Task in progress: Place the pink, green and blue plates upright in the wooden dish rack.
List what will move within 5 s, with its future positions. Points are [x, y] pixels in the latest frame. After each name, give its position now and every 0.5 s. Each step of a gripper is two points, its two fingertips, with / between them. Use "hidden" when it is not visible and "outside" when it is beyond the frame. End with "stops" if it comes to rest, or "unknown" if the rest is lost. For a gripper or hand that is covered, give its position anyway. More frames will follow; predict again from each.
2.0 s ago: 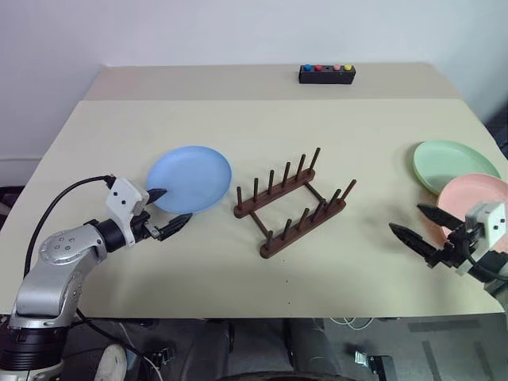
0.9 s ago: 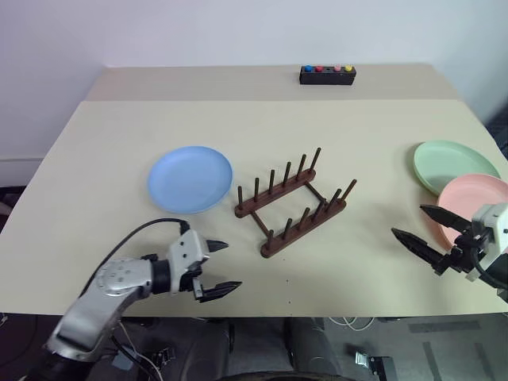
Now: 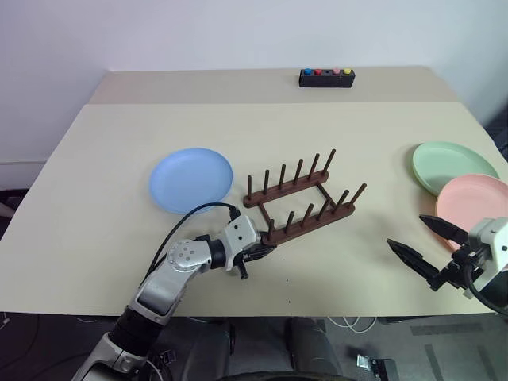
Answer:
wooden dish rack: [302, 202] [317, 202] [341, 210] [344, 210] [344, 210] [344, 210] [341, 207] [338, 196] [334, 185] [333, 181] [333, 181]
left gripper: [269, 235]/[277, 246] [275, 225]/[280, 239] [293, 228]/[297, 243] [294, 225]/[298, 245] [291, 222]/[294, 251] [280, 245]/[281, 249] [299, 242]/[300, 246] [296, 227]/[296, 231] [293, 215]/[294, 219] [288, 216]/[290, 219] [274, 226]/[275, 229]
right gripper: [387, 239]/[419, 216] [387, 237]/[418, 214] [390, 244]/[422, 221] [390, 242]/[422, 218] [391, 246]/[418, 226] [396, 257]/[398, 254] [385, 247]/[388, 245] [379, 232]/[382, 229] [375, 220]/[377, 217] [383, 237]/[397, 225] [422, 235]/[448, 218]

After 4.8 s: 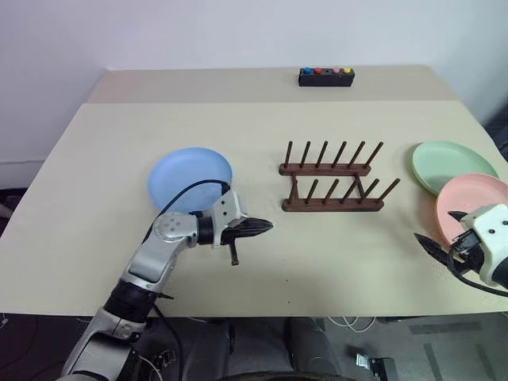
pink plate: [483, 219] [483, 219] [496, 190] [450, 109] [410, 81] [406, 103] [408, 119] [405, 126] [401, 143] [396, 149] [392, 155]
left gripper: [272, 223]/[273, 226] [276, 229]/[277, 233] [282, 233]/[283, 237] [285, 232]/[286, 235] [283, 230]/[283, 233] stops
right gripper: [414, 233]/[448, 212] [434, 237]/[448, 227] [464, 218]/[469, 214] [429, 146]/[440, 141] [409, 108]/[424, 104] [423, 116]/[438, 114] [427, 128]/[441, 127] [425, 131]/[439, 131] [420, 136]/[438, 135] [434, 175]/[462, 167] [436, 209]/[470, 191]

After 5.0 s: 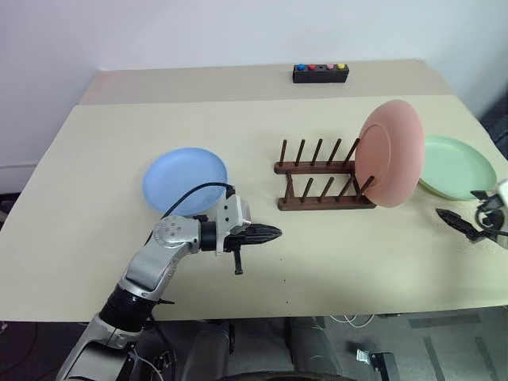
pink plate: [392, 155] [392, 155] [392, 155] [392, 155] [393, 155] [394, 156] [394, 154] [394, 152] [400, 155] [409, 158] [415, 160]
green plate: [452, 167] [466, 163] [481, 159] [471, 126] [424, 105] [378, 84] [360, 106] [359, 121] [360, 130] [355, 146] [352, 154]
left gripper: [282, 230]/[282, 233] [282, 230]/[282, 233] [282, 230]/[282, 233] [278, 229]/[278, 232] [275, 227]/[275, 231] [271, 226]/[271, 229] [271, 226]/[271, 229] [271, 226]/[271, 229] [271, 226]/[271, 229] [271, 226]/[271, 229] [267, 218]/[267, 221]
right gripper: [436, 209]/[470, 191] [443, 202]/[465, 190] [450, 194]/[460, 188] [448, 161]/[458, 157] [415, 132]/[429, 129] [381, 103]/[401, 102] [366, 121]/[386, 120] [364, 134]/[383, 133] [366, 142]/[384, 141] [364, 151]/[381, 147] [371, 156]/[385, 144]

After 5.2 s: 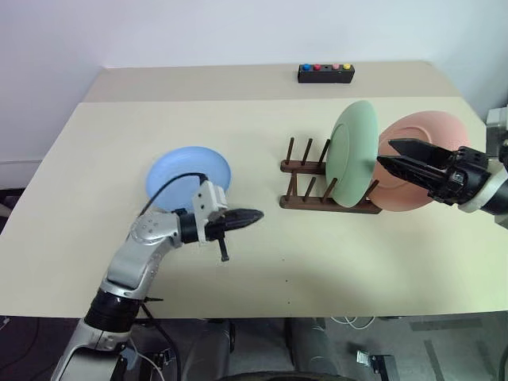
blue plate: [190, 180] [190, 179] [191, 178] [194, 176] [239, 117] [274, 81] [291, 70] [296, 37] [315, 16] [314, 73] [307, 110]
left gripper: [264, 212]/[264, 216] [227, 195]/[227, 199] [190, 179]/[190, 182] [162, 165]/[162, 168] [195, 98]/[195, 103] [222, 62]/[223, 68] [224, 78]/[231, 84] [194, 114]/[216, 123] [202, 158]/[230, 173] [221, 168]/[246, 188] [225, 175]/[249, 197]
right gripper: [376, 158]/[388, 141] [358, 193]/[367, 162] [339, 227]/[346, 182] [325, 244]/[333, 188] [310, 190]/[323, 135] [289, 161]/[297, 122] [279, 142]/[280, 127] [276, 103]/[279, 92] [291, 50]/[311, 42] [306, 76]/[329, 79] [302, 105]/[324, 108]

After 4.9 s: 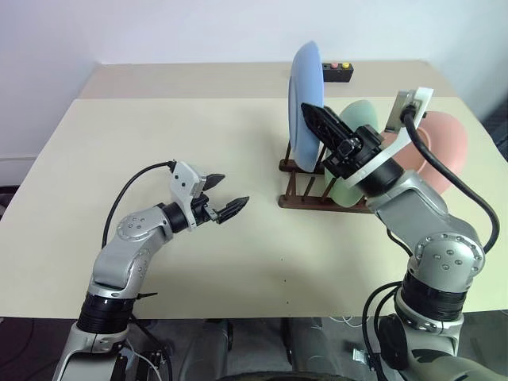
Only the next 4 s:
pink plate: [418, 161] [418, 161] [418, 161] [418, 161] [418, 161] [418, 161] [418, 161] [409, 159] [398, 157]
blue plate: [306, 107] [308, 122] [310, 143] [309, 150] stops
left gripper: [225, 175]/[249, 197] [225, 175]/[250, 196] [226, 175]/[250, 196] [226, 175]/[250, 196] [226, 170]/[251, 192] [222, 171]/[246, 194] [234, 189]/[253, 220] [240, 196]/[257, 229] [242, 197]/[258, 230]
right gripper: [302, 103]/[324, 106] [304, 114]/[325, 117] [301, 122]/[328, 125] [299, 133]/[326, 127] [335, 146]/[367, 116] outside [461, 150]/[465, 146] [448, 149]/[452, 144] [431, 152]/[433, 147]

